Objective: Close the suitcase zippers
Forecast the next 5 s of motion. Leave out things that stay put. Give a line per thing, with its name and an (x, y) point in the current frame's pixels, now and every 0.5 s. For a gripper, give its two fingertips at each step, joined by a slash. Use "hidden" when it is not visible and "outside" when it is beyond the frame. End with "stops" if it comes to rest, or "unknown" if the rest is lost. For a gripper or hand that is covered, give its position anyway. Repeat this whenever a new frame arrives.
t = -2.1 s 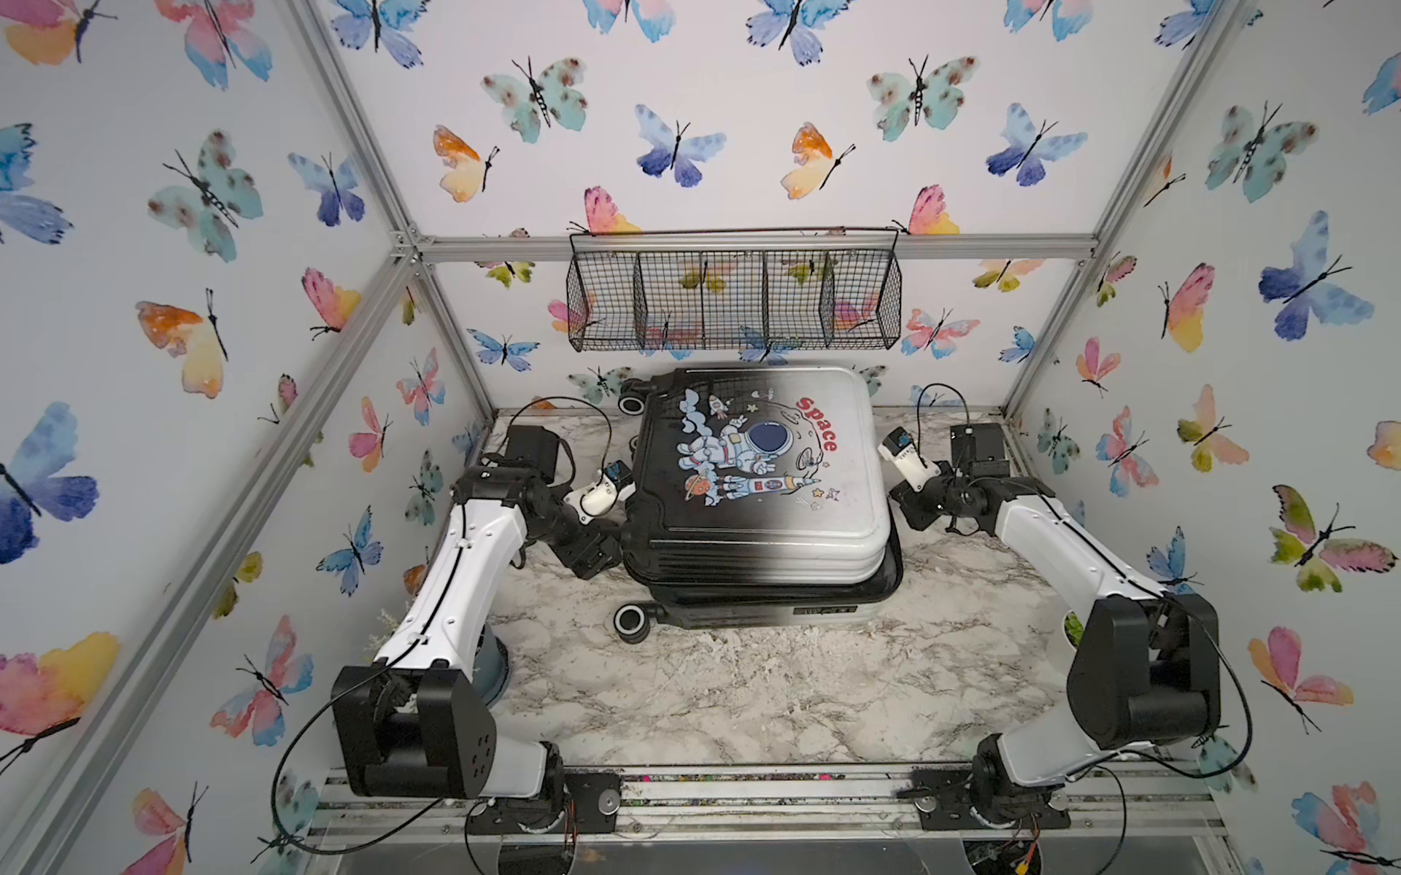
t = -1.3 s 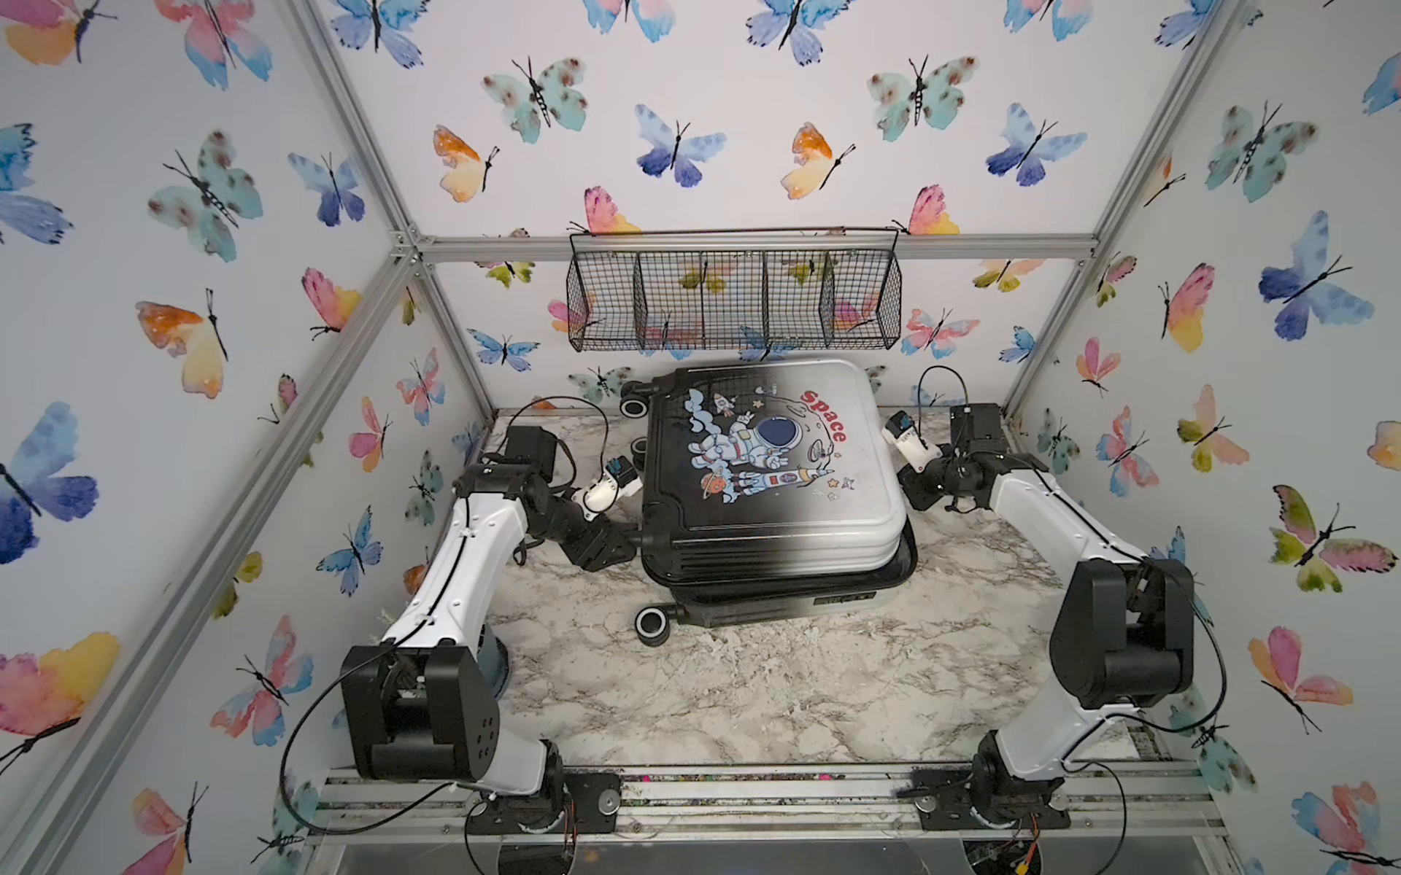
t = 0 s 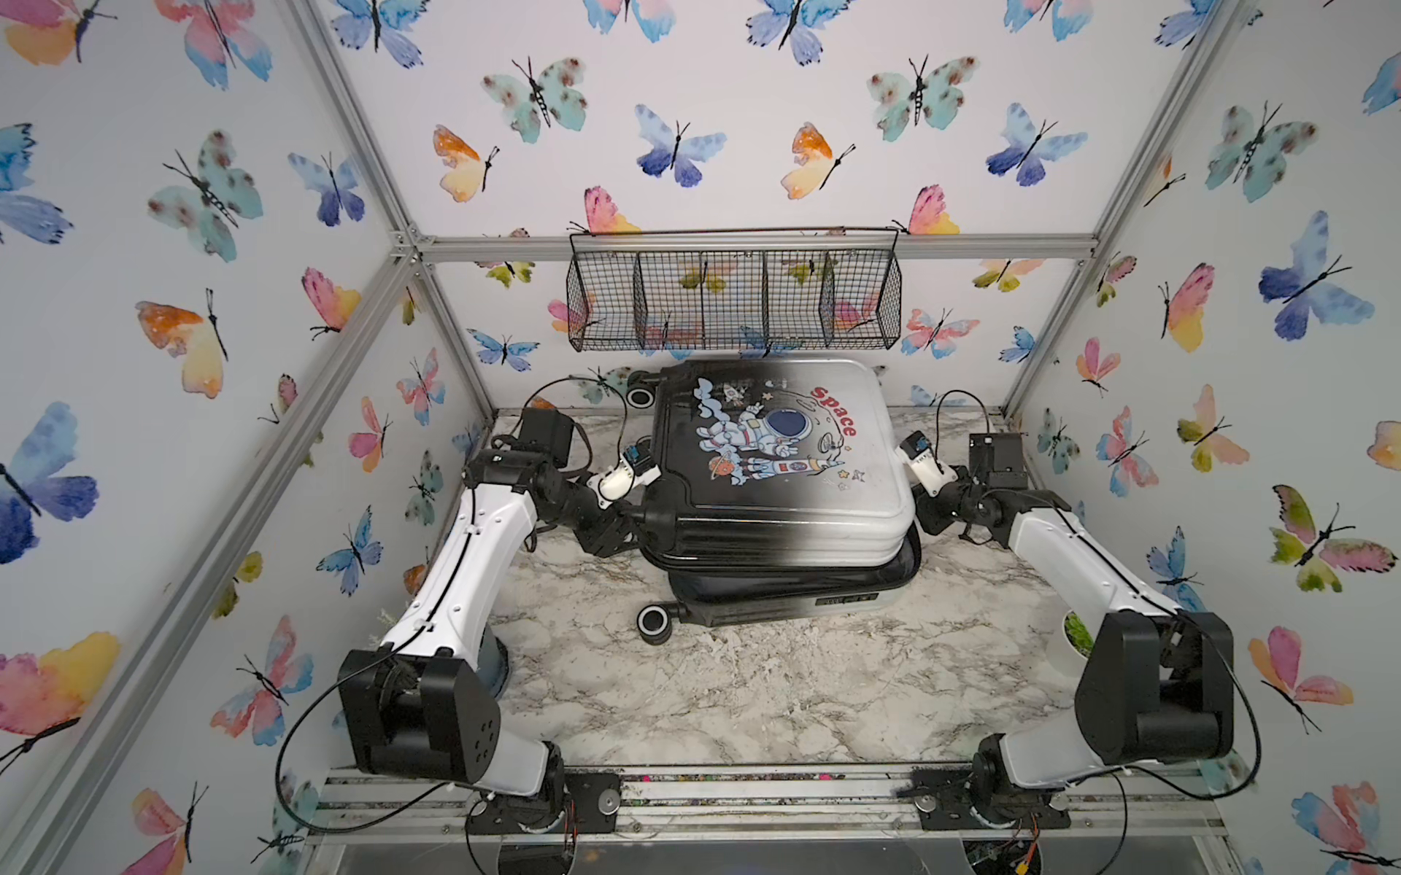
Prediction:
astronaut print suitcase: (781, 486) (788, 490) (765, 482) (758, 490) (749, 505) (770, 484) (798, 467) stops
robot's left gripper: (625, 512)/(643, 538) (625, 505)/(646, 526) (596, 490)/(624, 505) (574, 480)/(608, 491) (546, 431)/(549, 431) (561, 479)/(601, 492) (617, 479)/(645, 511) (654, 507)/(675, 548) (648, 492)/(668, 532) (623, 475)/(645, 519) (647, 470)/(665, 512)
robot's right gripper: (910, 496)/(911, 495) (919, 526)/(920, 526) (896, 554)/(896, 553) (877, 583)/(877, 583) (838, 612)/(838, 612) (892, 558)/(893, 558) (938, 511)/(939, 511) stops

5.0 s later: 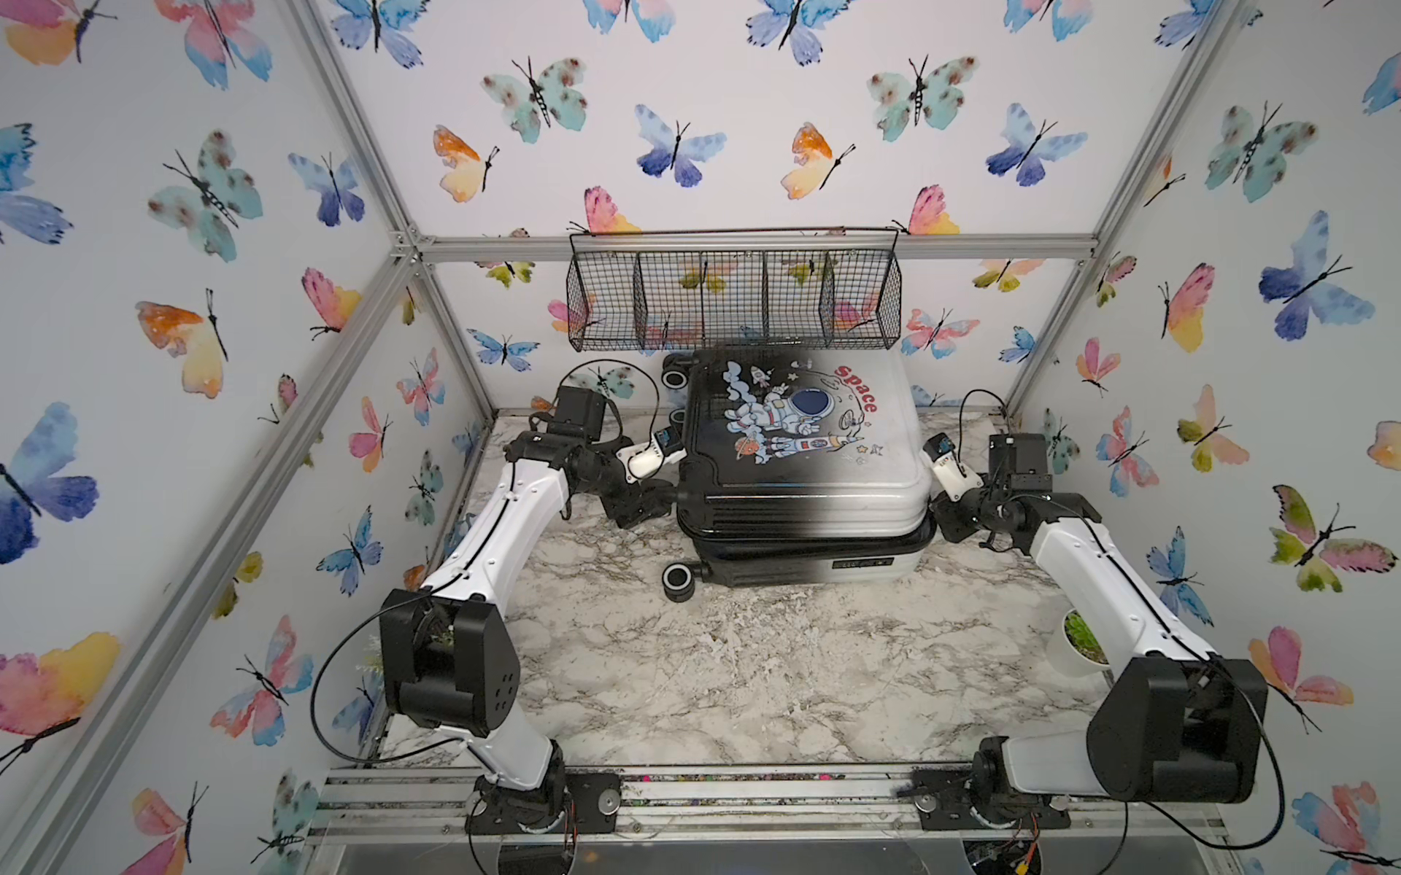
astronaut print suitcase: (799, 462) (799, 462) (801, 462) (801, 462) (801, 462) (802, 460) (803, 458) (808, 460) (822, 468) (836, 476) (846, 482)
robot's left gripper: (646, 468)/(664, 510) (657, 482)/(671, 518) (663, 482)/(670, 506) (663, 483)/(672, 509) (658, 490)/(669, 519) (661, 507)/(666, 526) (661, 496)/(670, 516) (662, 466)/(675, 483) (671, 486)/(688, 501) (709, 552)/(732, 562) (744, 591)/(770, 599)
robot's right gripper: (934, 503)/(934, 503) (934, 503)/(934, 503) (934, 501)/(935, 500) (935, 502)/(935, 502) (935, 502)/(936, 502) (935, 501)/(935, 501) (937, 507)/(938, 507) (927, 522)/(928, 521) (841, 547)/(842, 547) (754, 591)/(755, 590) (786, 612)/(787, 612)

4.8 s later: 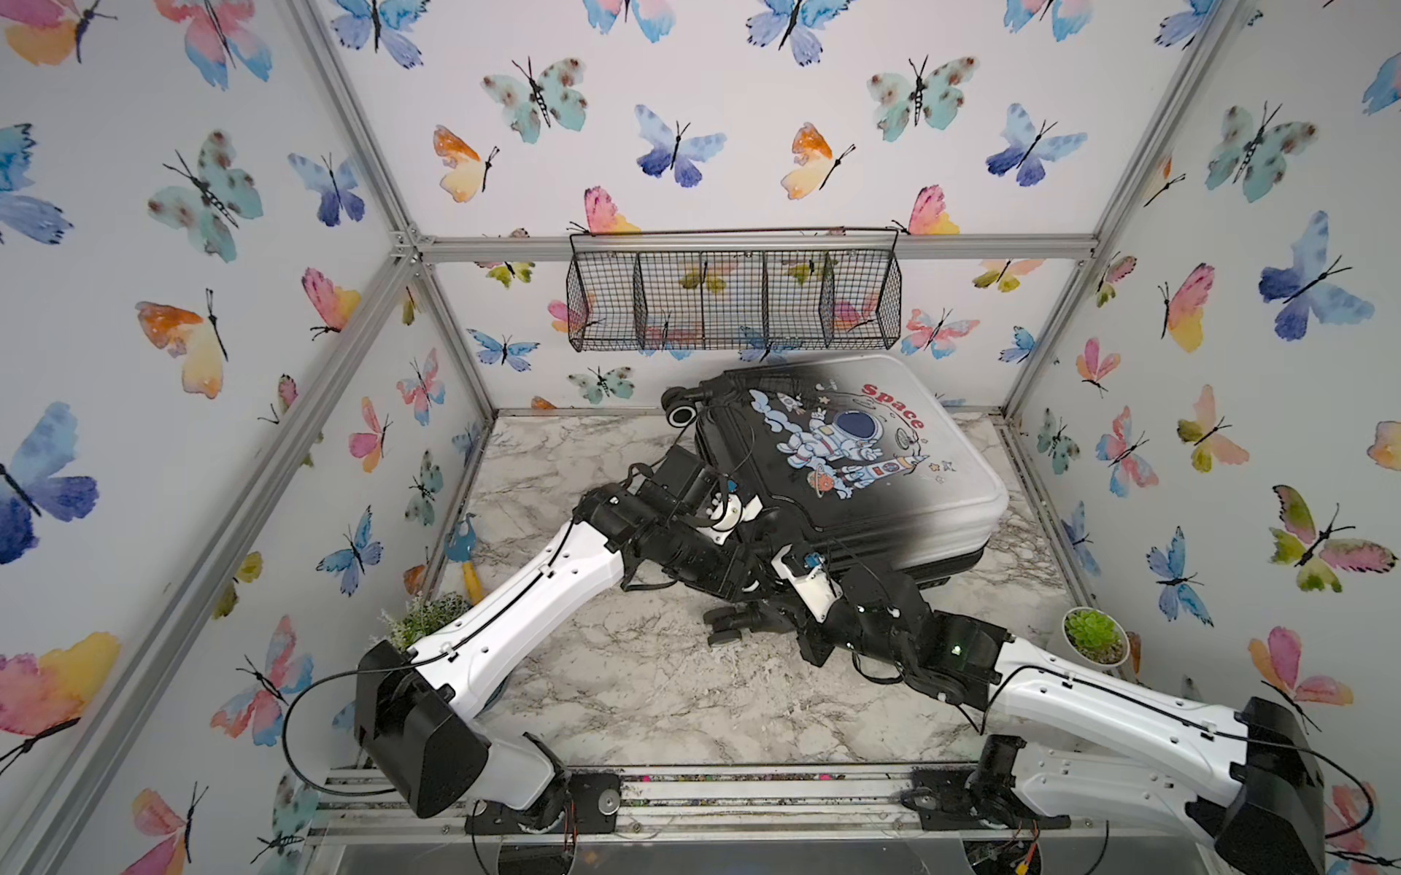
astronaut print suitcase: (845, 481) (849, 485) (848, 483) (847, 481) (847, 481) (845, 481) (843, 479) (830, 478) (806, 478) (777, 483) (746, 492)
robot's left gripper: (737, 580)/(763, 587) (744, 599)/(781, 619) (692, 519)/(738, 560) (629, 435)/(675, 474) (649, 402)/(683, 441) (674, 406)/(696, 436) (681, 406)/(692, 423) (671, 412)/(684, 428) (628, 437)/(648, 447) (600, 476)/(625, 480) (582, 476)/(611, 469)
robot's right gripper: (769, 604)/(770, 603) (814, 621)/(814, 621) (826, 609)/(826, 608) (826, 608)/(826, 607) (823, 606)/(823, 605) (818, 604)/(818, 603) (818, 603)/(818, 603) (812, 603)/(812, 603) (803, 613)/(803, 612) (789, 628)/(789, 628) (782, 597)/(783, 597)

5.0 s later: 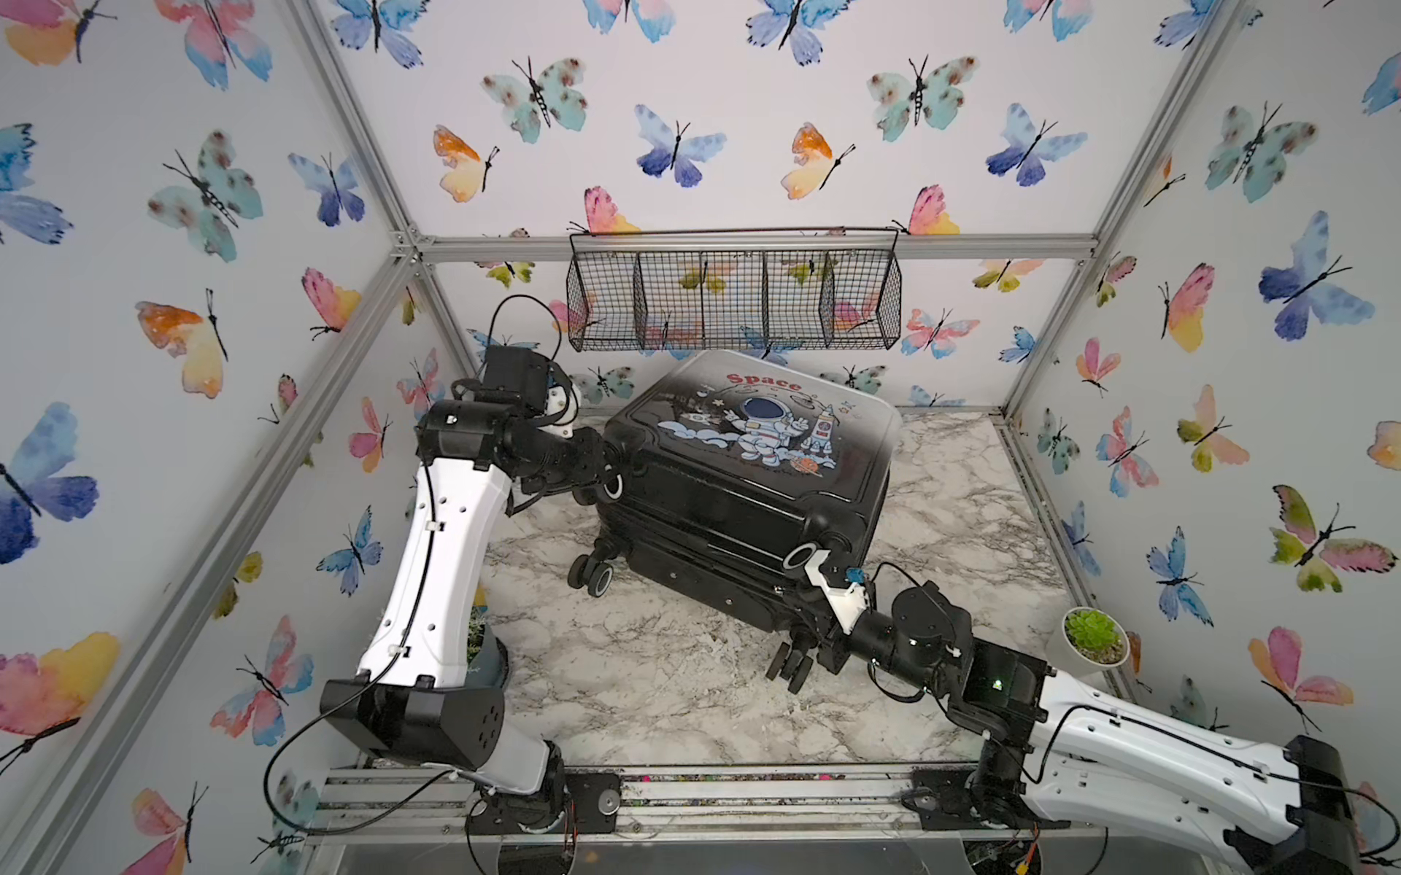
astronaut print suitcase: (746, 492) (755, 499) (827, 501) (845, 501) (834, 500) (816, 505) (813, 505) (812, 505) (795, 501) (777, 496) (776, 494)
robot's left gripper: (582, 476)/(611, 469) (606, 492)/(635, 482) (691, 541)/(720, 534) (713, 542)/(740, 530) (709, 540)/(736, 528) (677, 566)/(704, 557) (679, 573)/(706, 566) (676, 569)/(702, 563) (672, 565)/(697, 560) (622, 555)/(648, 551) (631, 562)/(658, 558)
robot's right gripper: (782, 597)/(783, 597) (758, 578)/(758, 577) (733, 585)/(733, 585) (714, 573)/(714, 573) (699, 564)/(703, 561) (738, 600)/(764, 575) (828, 580)/(871, 572) (883, 618)/(936, 627) (883, 600)/(936, 617) (883, 592)/(939, 603) (848, 609)/(903, 612)

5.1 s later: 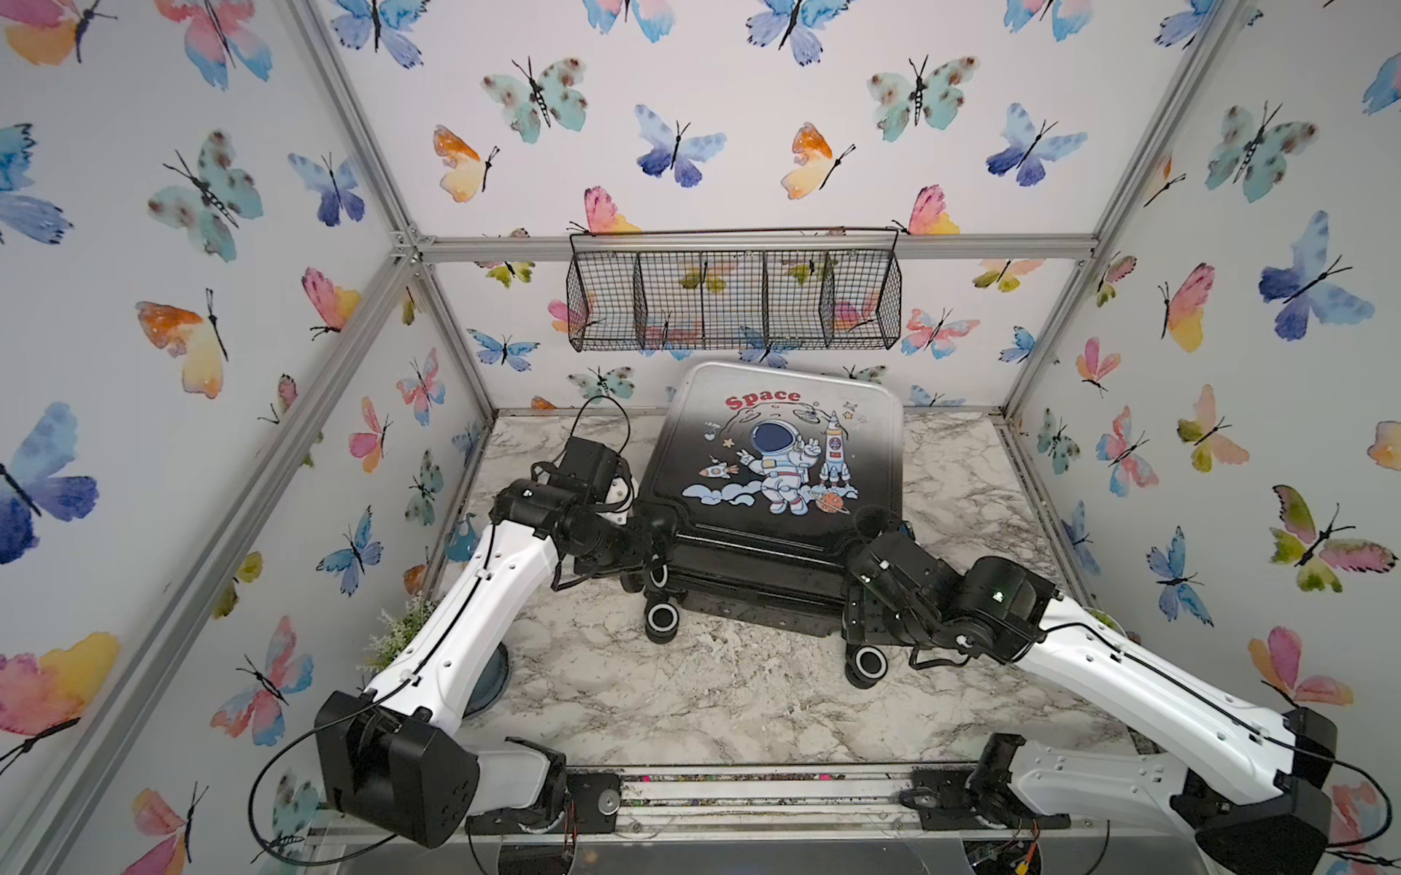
astronaut print suitcase: (777, 494) (779, 494) (790, 492) (804, 485) (814, 483) stops
robot's left gripper: (634, 564)/(661, 560) (642, 570)/(669, 565) (677, 578)/(702, 574) (664, 572)/(720, 580) (638, 581)/(675, 600) (685, 564)/(704, 589) (714, 556)/(725, 576) (726, 569)/(730, 577) (726, 567)/(729, 572) (724, 569)/(726, 572) (710, 584)/(713, 588)
robot's right gripper: (849, 614)/(903, 616) (868, 606)/(899, 610) (905, 579)/(937, 578) (948, 555)/(980, 548) (959, 547)/(989, 538) (967, 537)/(996, 526) stops

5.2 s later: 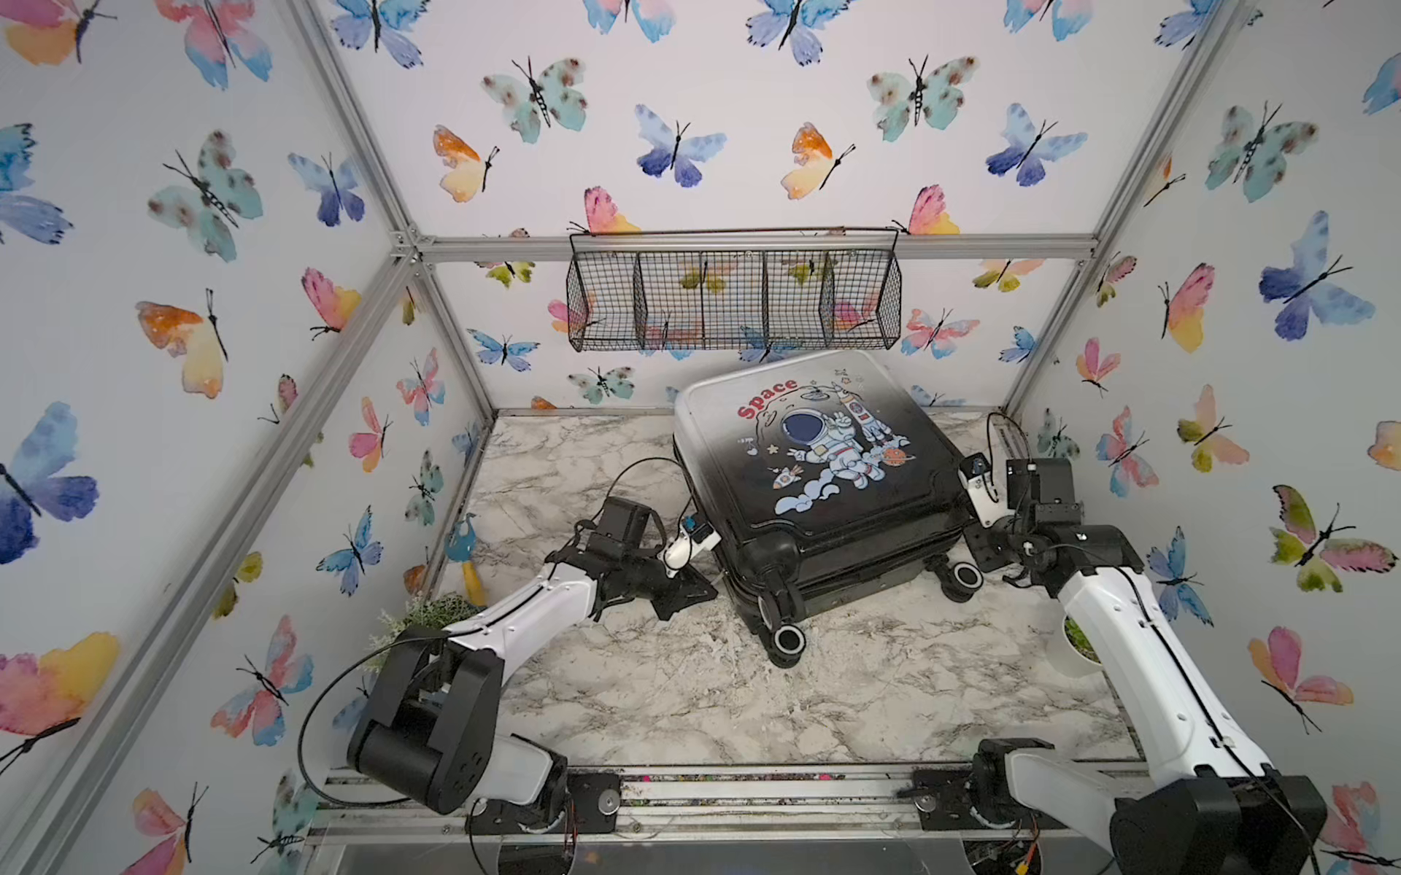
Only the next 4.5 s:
astronaut print suitcase: (821, 483) (812, 501) (788, 503) (786, 501) (781, 481) stops
robot's left gripper: (713, 590)/(716, 594) (712, 623)/(715, 628) (700, 637)/(702, 642) (698, 626)/(701, 631) (680, 594)/(683, 598) (681, 606)/(684, 611) (718, 643)/(719, 646) (672, 578)/(694, 600) (681, 592)/(702, 619) (698, 585)/(708, 599)
robot's right gripper: (969, 534)/(998, 523) (967, 542)/(995, 532) (951, 510)/(978, 500) (948, 504)/(975, 495) (935, 507)/(962, 500) stops

